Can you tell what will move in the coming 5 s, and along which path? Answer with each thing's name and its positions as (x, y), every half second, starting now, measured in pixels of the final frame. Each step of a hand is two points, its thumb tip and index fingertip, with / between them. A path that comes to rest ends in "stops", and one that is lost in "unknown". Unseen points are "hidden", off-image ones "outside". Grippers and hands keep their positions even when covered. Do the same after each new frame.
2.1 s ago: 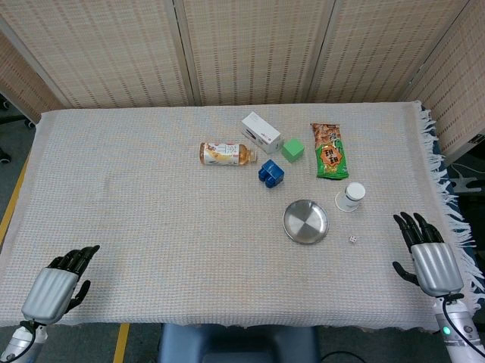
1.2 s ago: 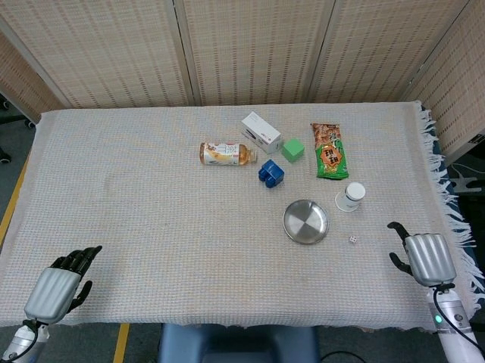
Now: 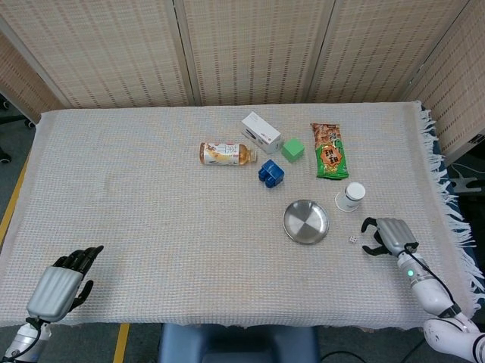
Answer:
small white die: (352, 240) (352, 240) (352, 240) (352, 240) (353, 240) (354, 238) (356, 239) (343, 239) (328, 228) (313, 222) (302, 222)
right robot hand: (363, 247)/(362, 231) (356, 246)/(356, 232) (350, 245)/(349, 233) (349, 243)/(350, 235) (351, 242)/(352, 237) (353, 243)/(352, 233) (354, 244)/(354, 234) (343, 244)/(342, 234) (328, 233)/(327, 223) (326, 224)/(323, 209) (338, 212)/(334, 193)

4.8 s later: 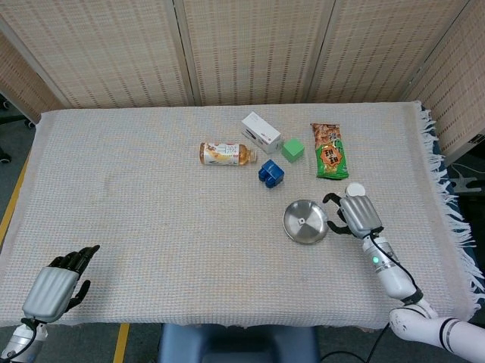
white paper cup: (350, 197) (350, 197) (350, 197) (350, 198) (350, 197) (328, 205) (315, 217) (313, 216) (310, 213) (316, 206) (310, 212)
right robot hand: (328, 222)/(324, 202) (352, 197)/(349, 178) (364, 205)/(361, 174) (359, 206)/(356, 180) (355, 206)/(354, 185) (335, 213)/(333, 191) (323, 224)/(319, 203) (319, 223)/(316, 202) (314, 222)/(312, 201) (320, 217)/(317, 195) (315, 222)/(313, 200)

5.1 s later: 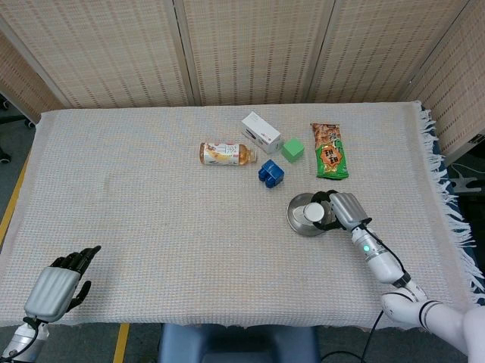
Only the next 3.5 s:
white paper cup: (308, 214) (308, 216) (310, 212) (307, 216) (318, 215) (347, 210) (358, 210) (356, 211)
right robot hand: (314, 223)/(311, 202) (314, 225)/(310, 203) (315, 221)/(312, 200) (313, 225)/(309, 204) (325, 226)/(321, 204) (352, 221)/(351, 199) (362, 221)/(362, 191) (367, 229)/(367, 187)

